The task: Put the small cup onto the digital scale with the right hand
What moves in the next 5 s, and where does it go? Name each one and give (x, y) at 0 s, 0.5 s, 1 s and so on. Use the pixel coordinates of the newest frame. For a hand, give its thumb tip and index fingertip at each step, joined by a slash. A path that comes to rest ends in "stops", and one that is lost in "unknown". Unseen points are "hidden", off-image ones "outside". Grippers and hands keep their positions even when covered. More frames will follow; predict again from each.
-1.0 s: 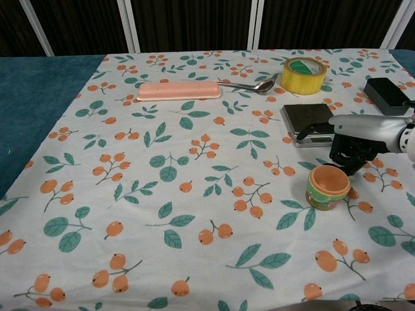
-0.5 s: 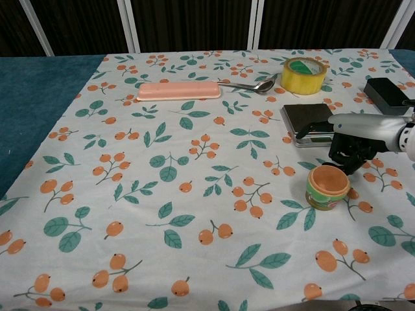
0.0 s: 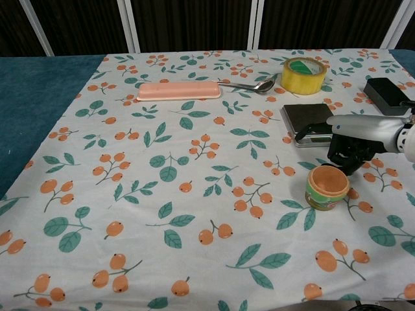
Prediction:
small orange cup with green label: (327, 188) (327, 188) (327, 188) (327, 188) (327, 188) (327, 188) (327, 188) (328, 191) (330, 169) (335, 107) (327, 102)
right robot hand: (322, 166)/(296, 139) (324, 165)/(298, 139) (326, 166)/(300, 139) (327, 166)/(301, 140) (332, 143)/(310, 104) (343, 164)/(313, 106) (339, 193)/(300, 126) (330, 207)/(293, 149) (329, 183)/(309, 151) (331, 116)/(320, 91) (322, 109)/(312, 87)

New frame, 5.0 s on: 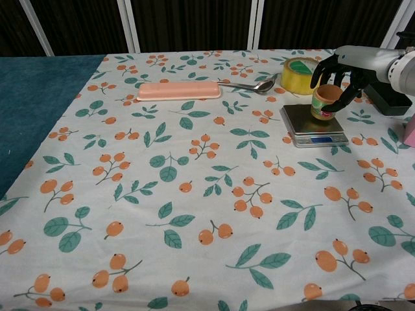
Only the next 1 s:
right robot hand: (322, 109)/(312, 87) (323, 122)/(305, 82) (338, 84)/(326, 30)

